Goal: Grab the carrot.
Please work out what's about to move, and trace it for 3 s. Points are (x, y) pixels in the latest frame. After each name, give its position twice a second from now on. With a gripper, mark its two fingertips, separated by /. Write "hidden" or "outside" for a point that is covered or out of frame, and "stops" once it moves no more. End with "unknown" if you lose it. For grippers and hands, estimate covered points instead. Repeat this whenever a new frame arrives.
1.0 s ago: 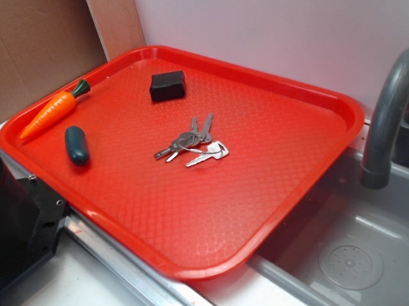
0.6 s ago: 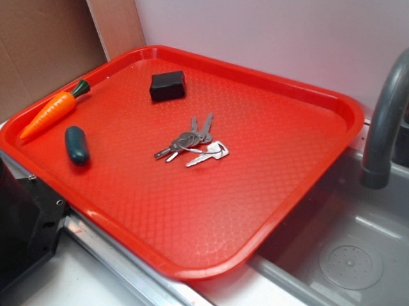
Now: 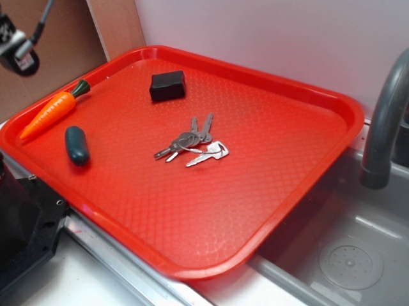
orange toy carrot: (55, 111) (57, 110) (65, 107) (76, 104) (75, 103) (69, 58) hidden
robot's right gripper: outside/(30, 64) (9, 94)/(45, 102) (42, 118)/(76, 124) (70, 109)/(95, 115) (69, 105)/(89, 111) (66, 53)/(85, 58) outside

